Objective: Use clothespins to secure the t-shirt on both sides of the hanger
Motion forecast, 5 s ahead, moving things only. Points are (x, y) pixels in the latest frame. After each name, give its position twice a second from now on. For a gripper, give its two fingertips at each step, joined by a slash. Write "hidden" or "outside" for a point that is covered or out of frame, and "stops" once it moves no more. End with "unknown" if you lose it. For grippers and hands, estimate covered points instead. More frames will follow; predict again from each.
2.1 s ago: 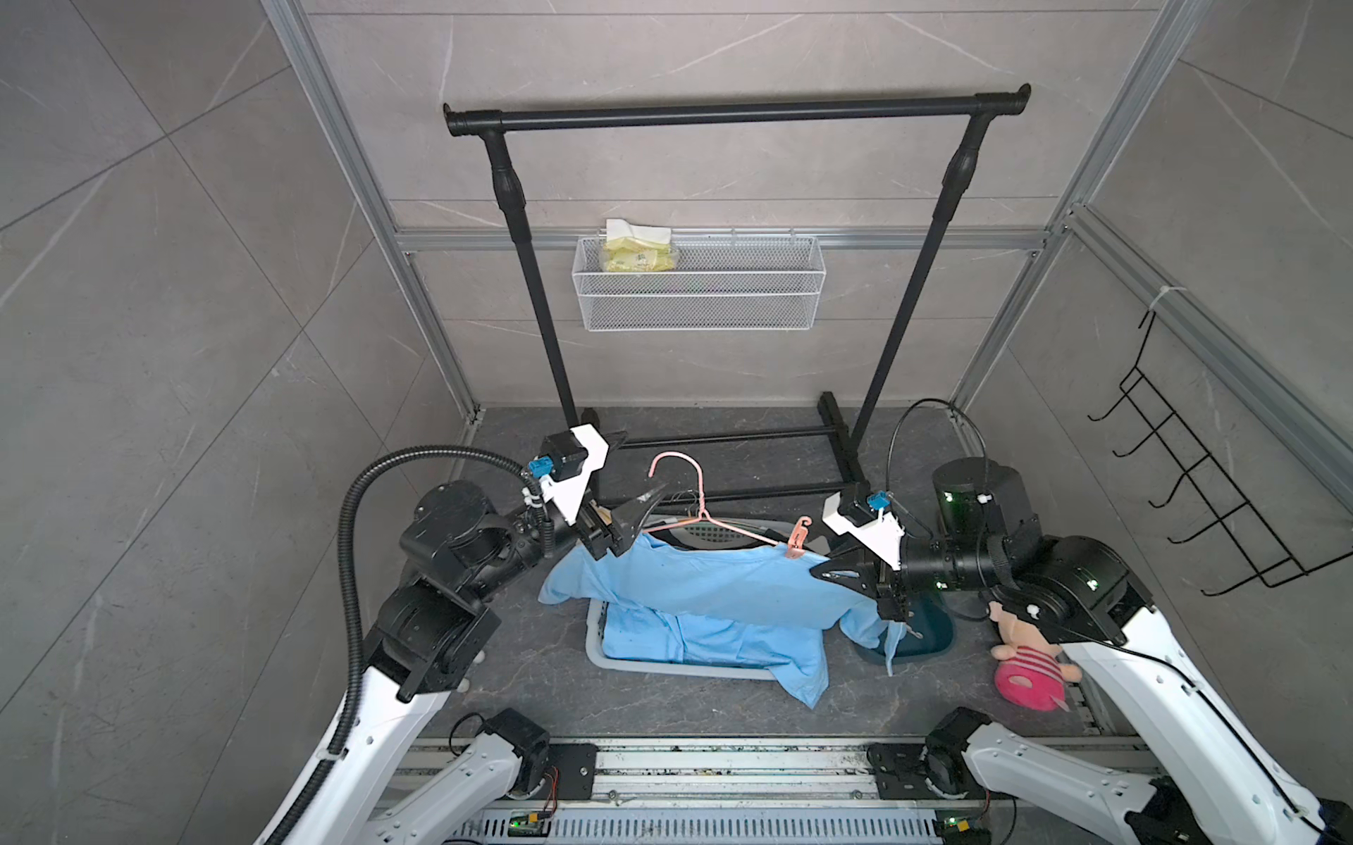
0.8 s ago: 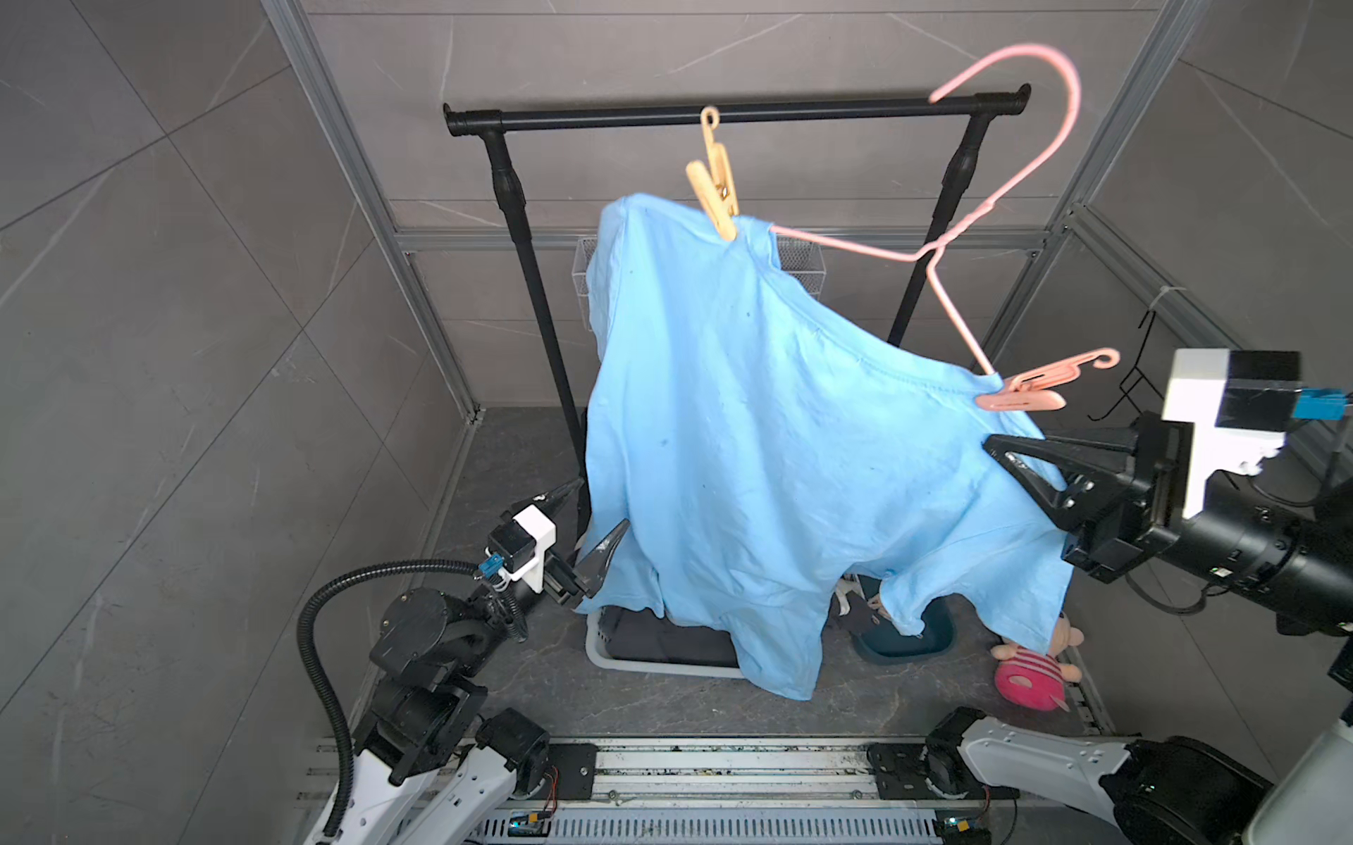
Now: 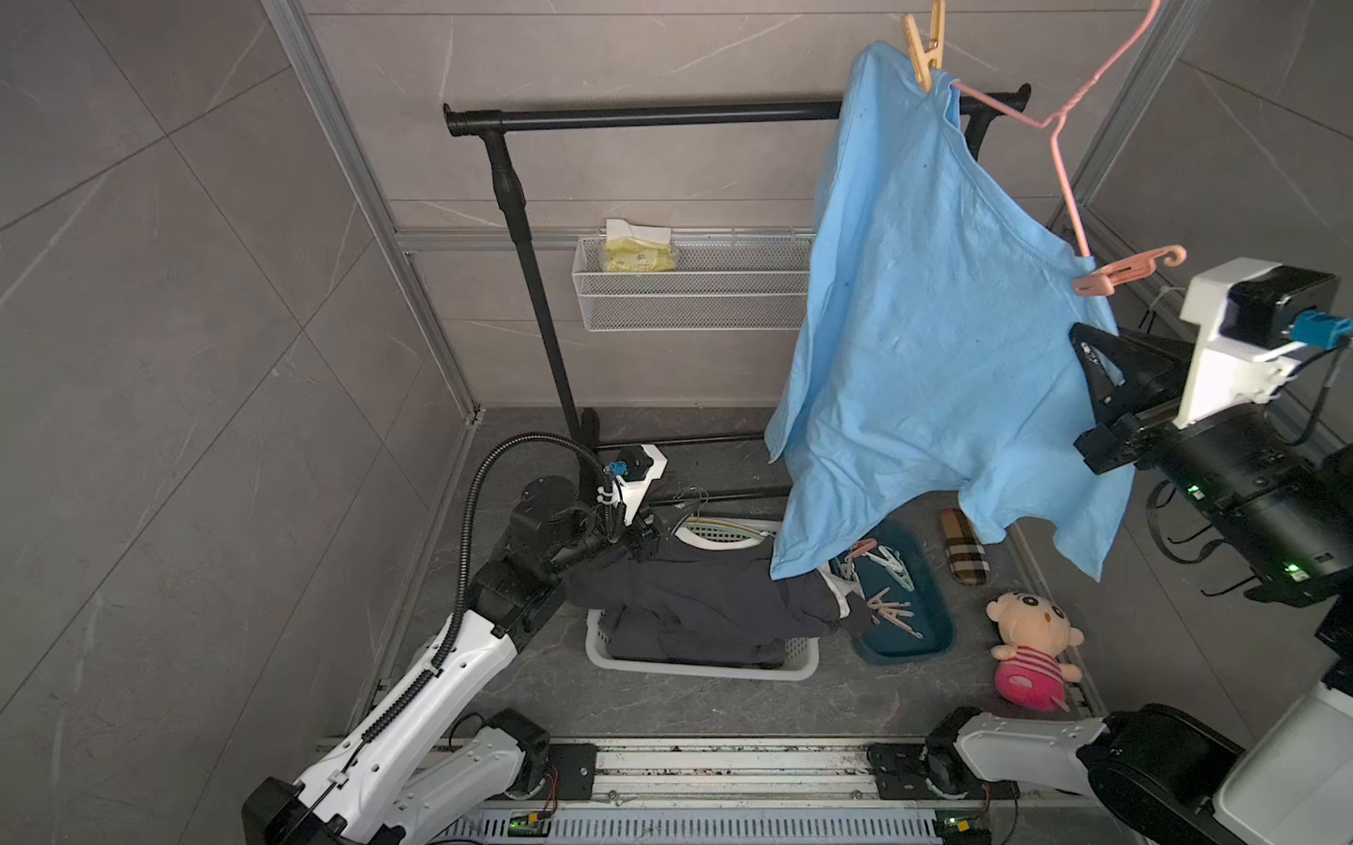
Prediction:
light blue t-shirt: (951, 349) (867, 355) (838, 362) (834, 360) (831, 345) (827, 346) (833, 351) (840, 350) (846, 349) stops
pink wire hanger: (1019, 144) (871, 207) (876, 200) (874, 197) (871, 185) (859, 188) (873, 199) (879, 200) stops
yellow clothespin: (926, 42) (803, 152) (820, 155) (816, 161) (814, 151) (796, 154) (814, 167) (809, 172) (802, 176) stops
salmon clothespin: (1125, 270) (934, 268) (931, 258) (928, 249) (932, 234) (923, 236) (937, 245) (945, 242) (953, 239) stops
robot's left gripper: (675, 476)/(697, 502) (672, 473)/(695, 498) (669, 473)/(692, 498) (667, 472)/(691, 496) (667, 472)/(691, 496) (666, 472)/(690, 496) (666, 471)/(690, 496) (664, 471)/(689, 495) (647, 467)/(681, 495) (646, 479)/(681, 503) (644, 484)/(679, 505)
robot's right gripper: (1067, 325)/(1072, 323) (932, 320)/(935, 318) (924, 306)/(927, 305) (910, 302)/(913, 302) (910, 281)/(912, 281) (900, 282)/(902, 283) (913, 292)/(914, 292) (919, 293)/(937, 296) (959, 309)/(1006, 315) (925, 465)/(965, 475) (880, 570)/(902, 588)

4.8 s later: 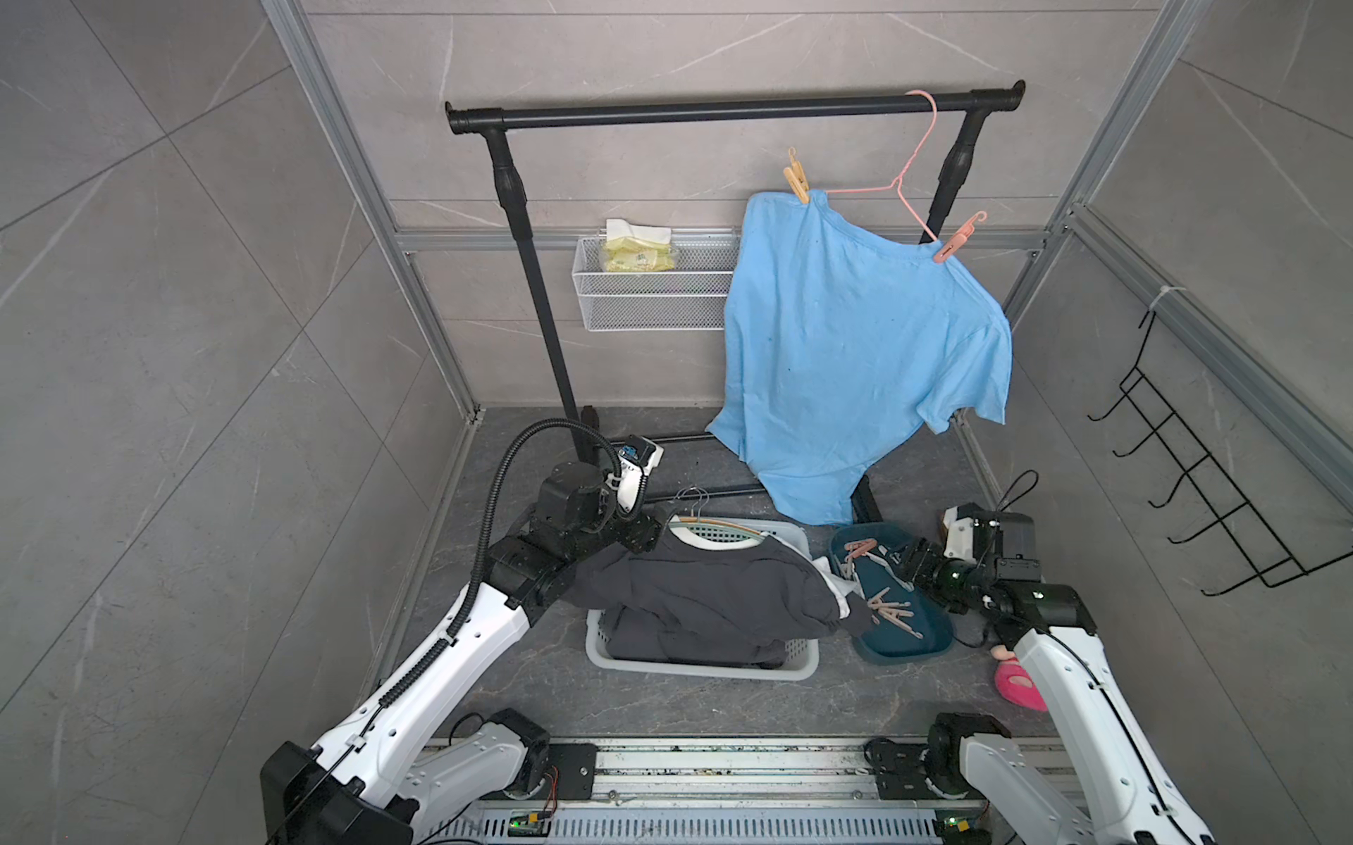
pale pink clothespin: (890, 608) (890, 608) (890, 608) (890, 608) (890, 608) (890, 608) (892, 601) (901, 577) hidden hidden hidden
robot's left gripper: (643, 481)/(679, 504) (644, 486)/(679, 507) (644, 485)/(678, 506) (649, 486)/(682, 507) (662, 488)/(696, 512) (663, 490)/(696, 516) (663, 491)/(696, 517) (692, 507)/(720, 538) (697, 516)/(722, 546) (702, 511)/(725, 538) (710, 518)/(719, 528)
robot's right gripper: (887, 554)/(916, 574) (868, 578)/(887, 591) (873, 577)/(889, 589) (886, 573)/(888, 574) (884, 569)/(892, 575) (873, 585)/(883, 591) (878, 583)/(880, 584) (874, 505)/(876, 506) (712, 499)/(715, 499) (702, 489)/(705, 489) (699, 495)/(701, 494)

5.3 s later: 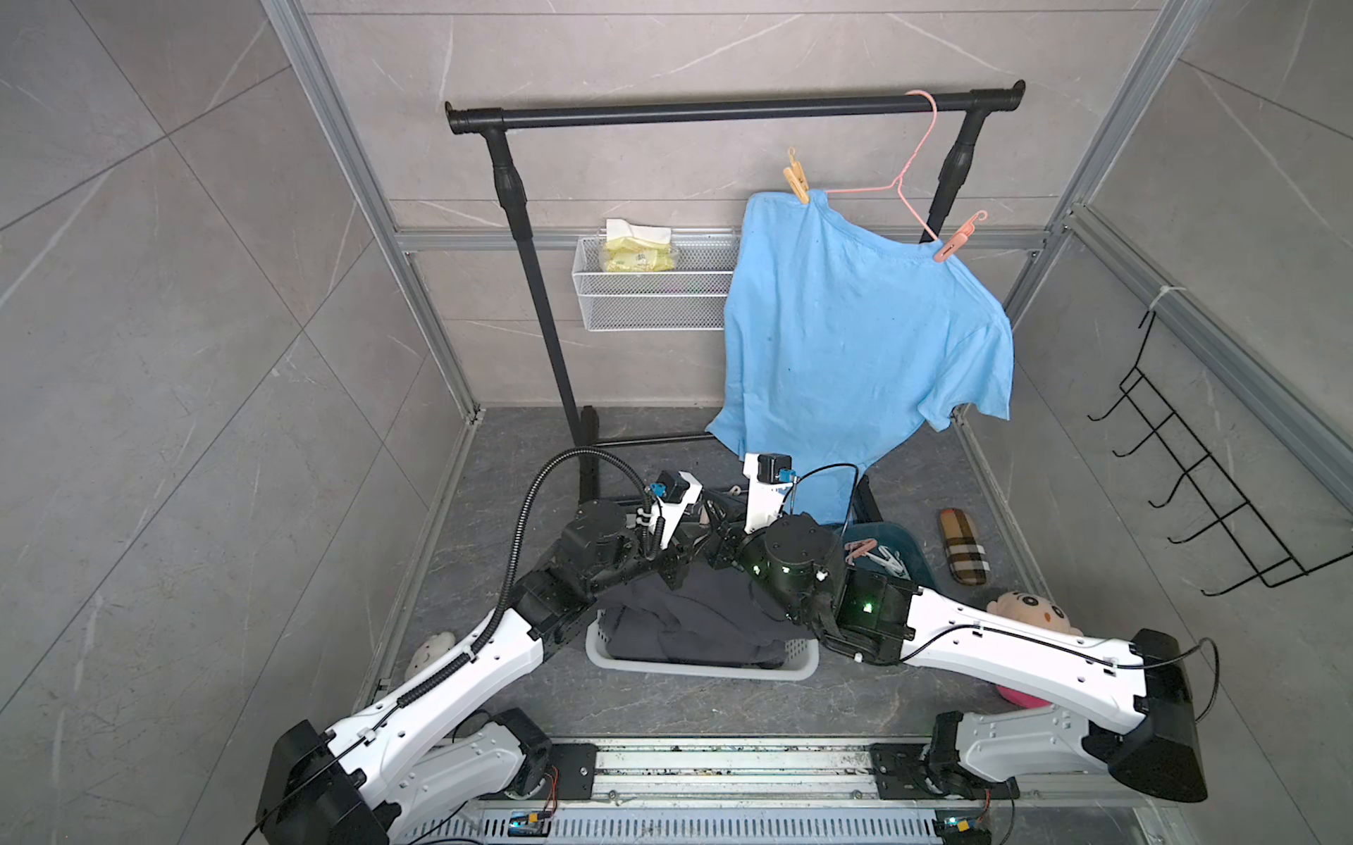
pale pink clothespin: hidden hidden (706, 543) (705, 540) (714, 535) (736, 530) hidden hidden hidden hidden hidden
robot's left gripper: (712, 519)/(718, 525) (702, 523)/(708, 530) (702, 536)/(706, 545) (702, 533)/(706, 541) (701, 531)/(713, 558) (700, 514)/(719, 549) (698, 476)/(710, 482) (699, 480)/(717, 486) (702, 493)/(716, 498) (712, 501)/(715, 502) (715, 488)/(717, 489)
robot's right gripper: (706, 495)/(708, 494) (717, 510)/(764, 498) (692, 540)/(730, 523) (689, 533)/(715, 524) (698, 527)/(705, 524) (745, 514)/(752, 507) (785, 541)/(791, 533) (789, 549)/(795, 542) stops

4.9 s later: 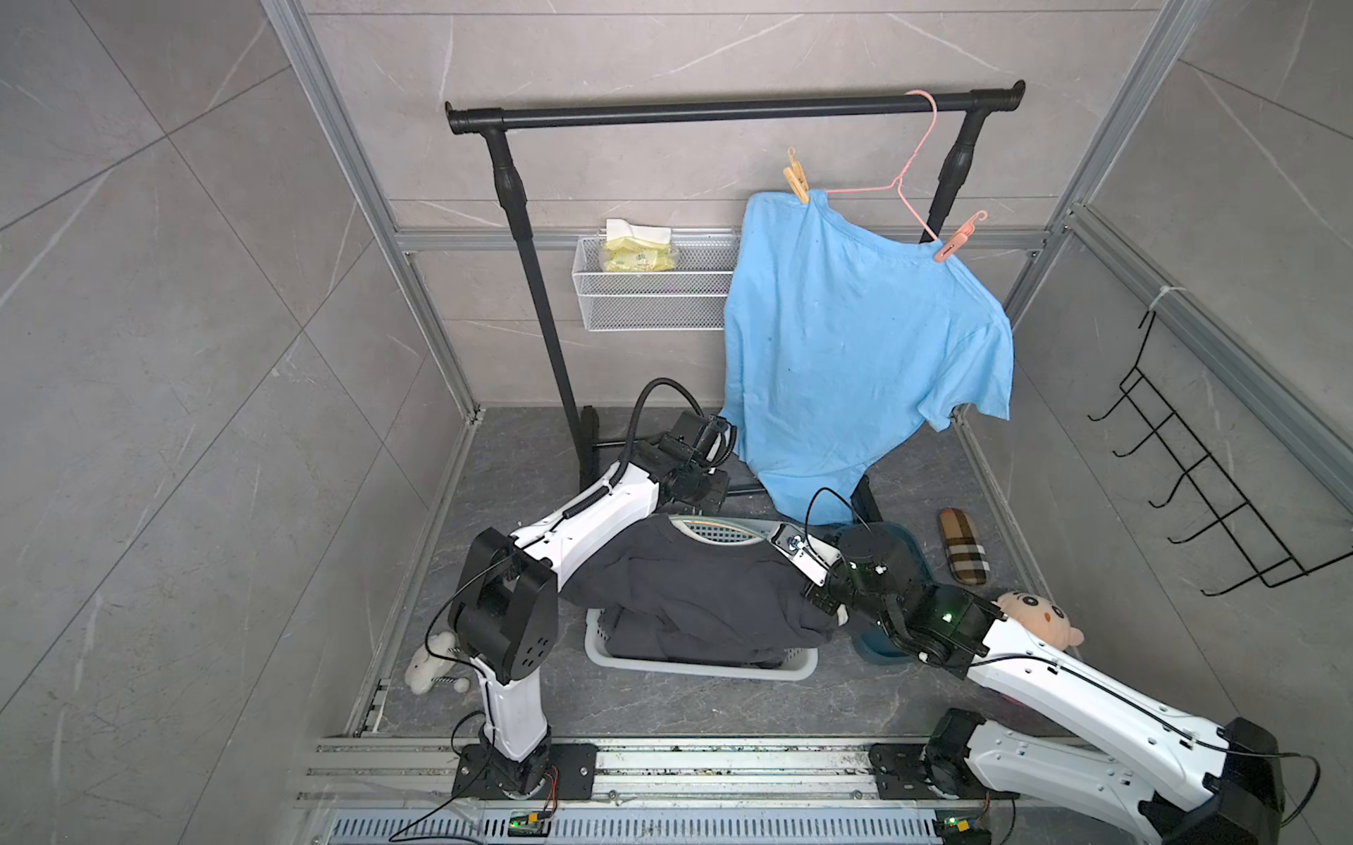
robot's left gripper: (714, 491)/(716, 492) (718, 485)/(720, 486) (718, 483)/(720, 484) (716, 486)/(718, 486) (703, 484)/(706, 485) (683, 484)/(707, 487) (648, 487)/(694, 501) (627, 493)/(679, 507) stops
robot's right gripper: (790, 553)/(795, 545) (784, 549)/(789, 541) (781, 546)/(786, 538) (782, 541)/(824, 497) (850, 549)/(897, 552) (864, 576)/(901, 588) (864, 567)/(892, 580) (860, 584)/(882, 593) (854, 582)/(875, 590) (872, 583)/(882, 588) (880, 580)/(882, 581)

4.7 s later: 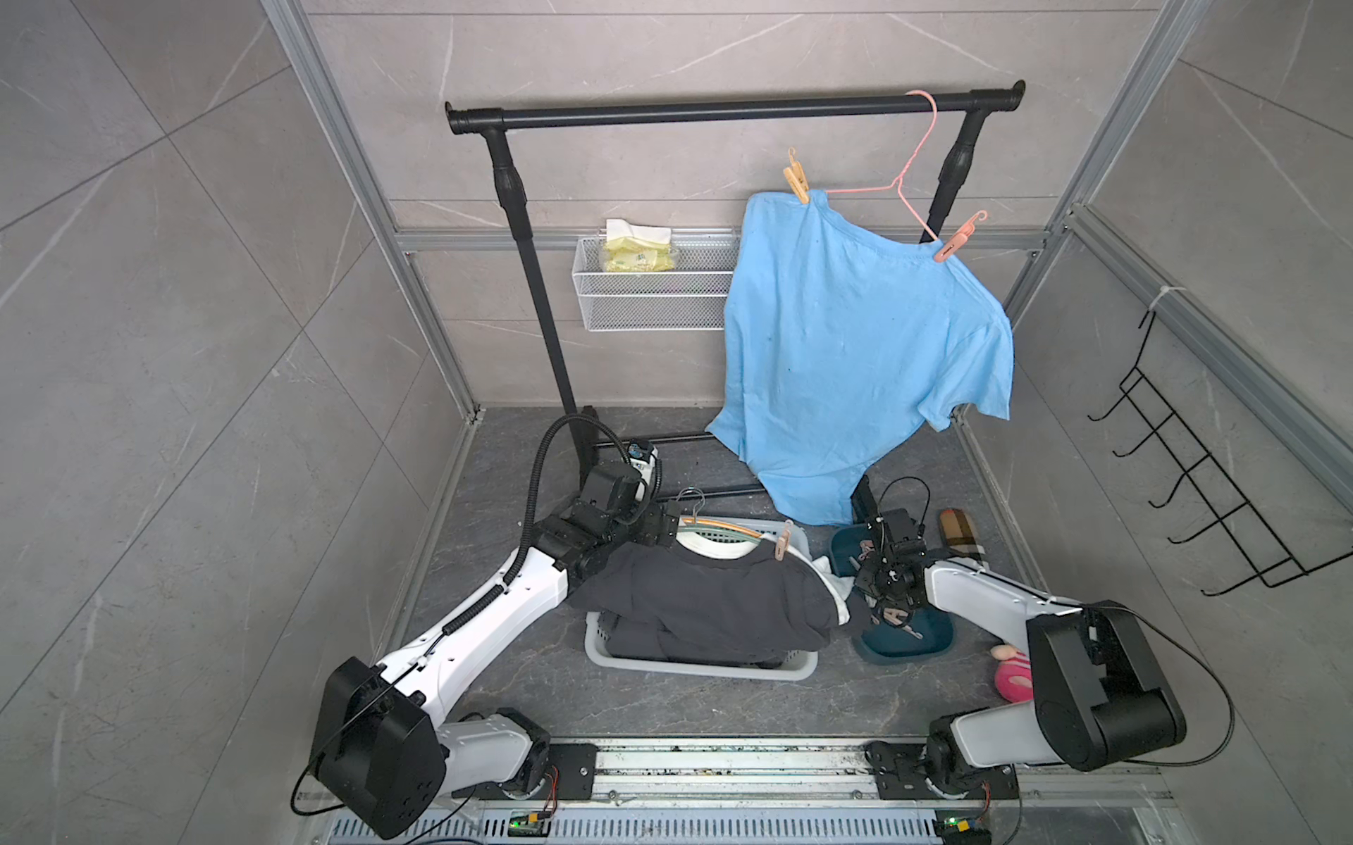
white clothespin: hidden (860, 570) (784, 516) (712, 474) (675, 479) (669, 488) (675, 501) (678, 511) (675, 517) (674, 520) (685, 507)
robot's left gripper: (624, 496)/(677, 510) (630, 488)/(681, 504) (665, 502)/(704, 529) (669, 496)/(702, 525) (658, 486)/(686, 507) (671, 496)/(676, 500) (669, 508)/(674, 513) (670, 521)/(675, 527) (669, 521)/(674, 527) (670, 522)/(675, 529) (655, 503)/(679, 538)
robot's right gripper: (875, 584)/(880, 587) (886, 572)/(888, 573) (856, 490)/(858, 491) (703, 466)/(705, 466) (674, 474)/(676, 473) (672, 477)/(674, 477) (677, 490)/(721, 477) (666, 513)/(715, 481) (661, 512)/(693, 495) (663, 515)/(680, 506) (686, 487)/(697, 482)

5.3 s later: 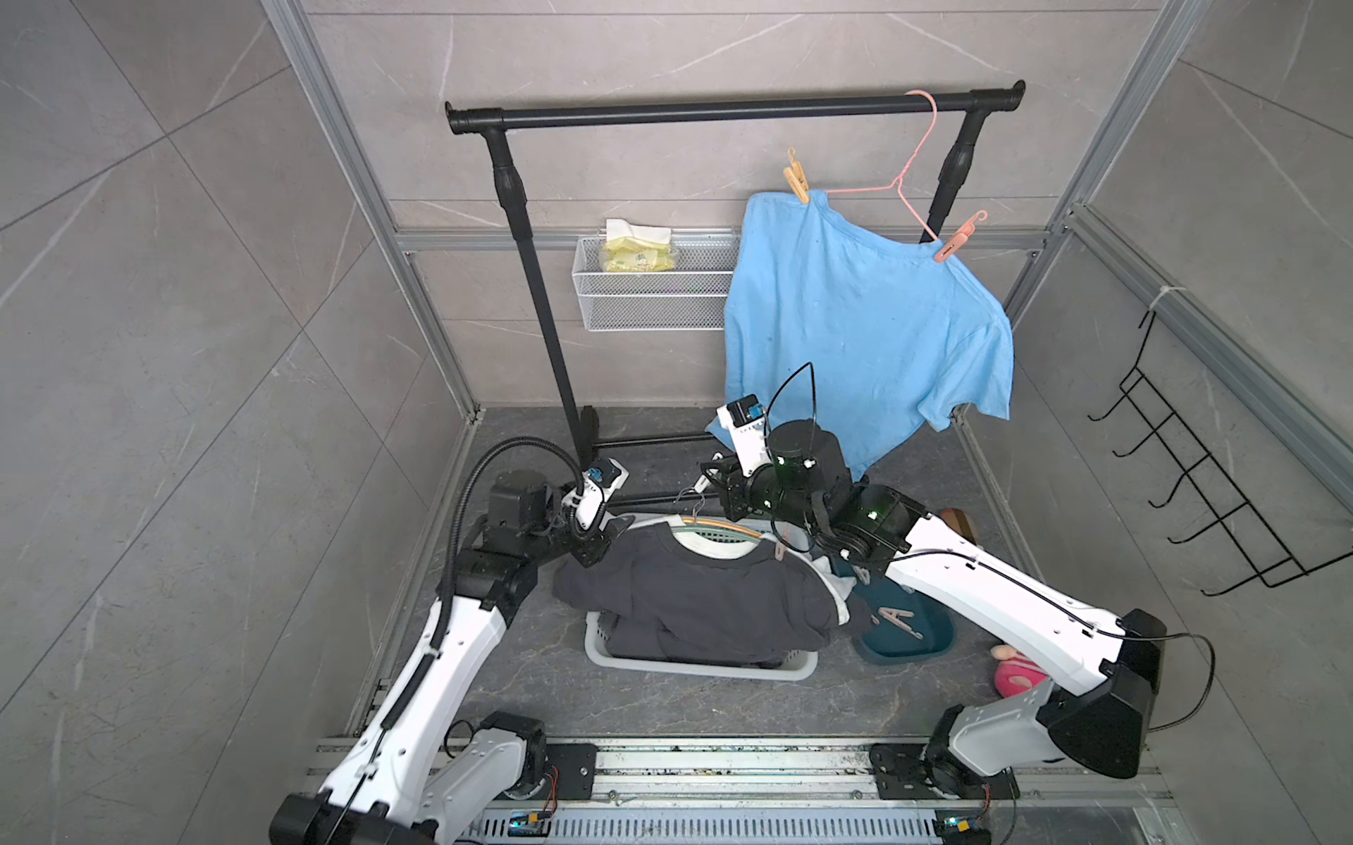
pale pink clothespin: (780, 547) (780, 547) (780, 547) (782, 550) (791, 557) (799, 559) (807, 562) stops
white clothespin: (702, 484) (689, 488) (686, 497) (681, 508) (666, 508) (656, 503) (651, 503) (645, 503) (646, 506) (649, 515) (651, 520)
robot's left gripper: (609, 496)/(633, 521) (599, 531)/(614, 549) (599, 539)/(610, 555) (607, 552)/(609, 555) (608, 547)/(610, 551) (614, 534)/(616, 538) stops
robot's right gripper: (702, 467)/(711, 463) (687, 476)/(694, 472) (684, 485)/(690, 479) (675, 494)/(680, 487) (661, 500)/(664, 493) (643, 494)/(645, 486) (639, 501)/(640, 493) (639, 492)/(640, 483) (640, 500)/(641, 491) (643, 510)/(644, 501) (643, 516)/(644, 508)

